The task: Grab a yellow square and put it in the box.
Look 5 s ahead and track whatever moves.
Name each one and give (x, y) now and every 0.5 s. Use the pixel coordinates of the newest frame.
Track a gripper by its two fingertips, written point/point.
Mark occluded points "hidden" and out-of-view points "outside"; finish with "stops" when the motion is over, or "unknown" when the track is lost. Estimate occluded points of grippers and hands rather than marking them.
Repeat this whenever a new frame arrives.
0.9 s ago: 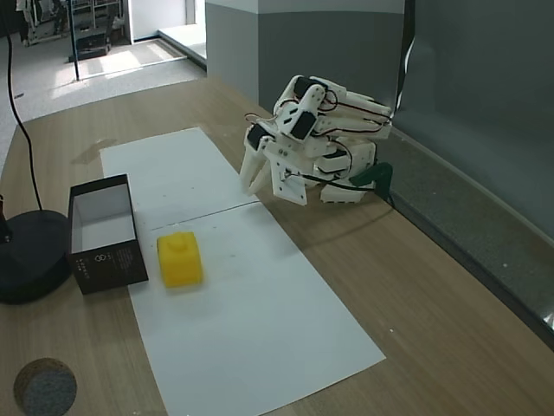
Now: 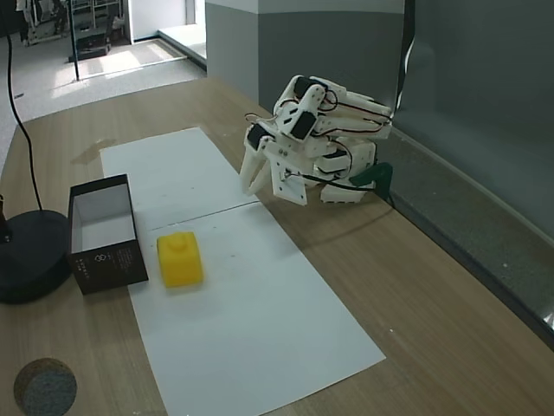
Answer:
yellow block: (179, 259) (179, 259) (179, 259) (179, 259) (179, 259) (183, 258) (168, 223) (123, 137) (111, 165) (109, 194) (102, 222)
gripper: (250, 195)/(250, 195) (224, 172)/(216, 166) (231, 135)/(201, 110) (225, 198)/(183, 210) (211, 228)/(163, 250) (208, 244)/(162, 268) (202, 251)/(181, 261) (140, 145)/(116, 139) (131, 173)/(108, 171) (128, 190)/(105, 189) (138, 182)/(124, 182)

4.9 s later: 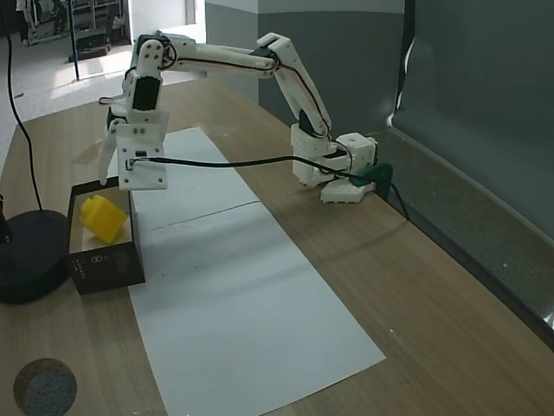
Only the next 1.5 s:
yellow block: (103, 218) (98, 235) stops
gripper: (134, 188)/(106, 187) (191, 110)/(191, 110) (235, 117)/(235, 117) (232, 135)/(232, 135)

